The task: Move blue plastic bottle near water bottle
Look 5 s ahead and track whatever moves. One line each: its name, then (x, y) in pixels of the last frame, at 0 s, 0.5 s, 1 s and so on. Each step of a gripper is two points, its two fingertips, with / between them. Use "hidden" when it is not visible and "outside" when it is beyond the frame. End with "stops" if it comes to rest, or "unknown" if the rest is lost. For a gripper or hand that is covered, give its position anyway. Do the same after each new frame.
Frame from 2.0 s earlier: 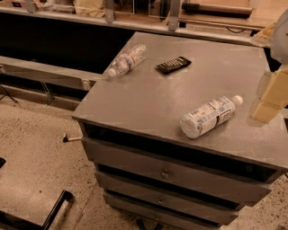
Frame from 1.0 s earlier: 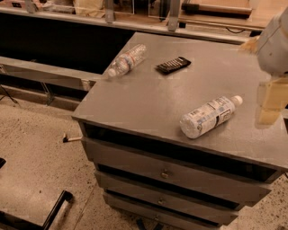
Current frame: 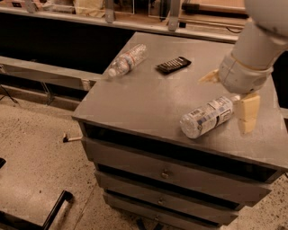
blue-labelled plastic bottle: (210, 117) (210, 117) (210, 116) (209, 115) (208, 115) (205, 103) (200, 87) (194, 78) (194, 78) (187, 66) (180, 59)
robot gripper: (198, 81)/(246, 134) (191, 95)/(227, 136) (190, 101)/(219, 134) (192, 103)/(215, 132) (194, 105)/(212, 129) (190, 94)/(209, 117) (186, 79)/(205, 102) (182, 71)/(202, 94) (181, 70)/(201, 93) (175, 57)/(195, 78) (168, 51)/(187, 70)

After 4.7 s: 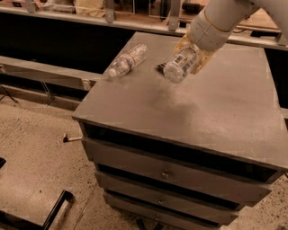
blue-labelled plastic bottle: (185, 62) (177, 57) (169, 53) (160, 58) (154, 60) (149, 62) (147, 63) (146, 64) stops
clear water bottle: (128, 61) (128, 61) (128, 61) (128, 61) (128, 60) (126, 60) (120, 59) (117, 58) (118, 58) (120, 58) (123, 58)
robot gripper: (173, 53)/(193, 74) (166, 49)/(184, 69) (159, 45)/(176, 64) (150, 51)/(165, 69) (143, 53)/(159, 71) (137, 51)/(156, 73) (133, 43)/(159, 75) (130, 38)/(162, 77) stops

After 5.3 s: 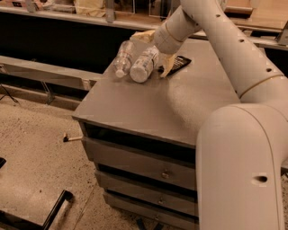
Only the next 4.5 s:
robot gripper: (130, 38)/(162, 77) (130, 37)/(163, 77) (130, 37)/(164, 78) (130, 37)/(164, 78) (131, 41)/(163, 77) (131, 38)/(165, 72) (126, 19)/(173, 59) (132, 12)/(178, 53) (138, 5)/(182, 47) (142, 0)/(185, 43)

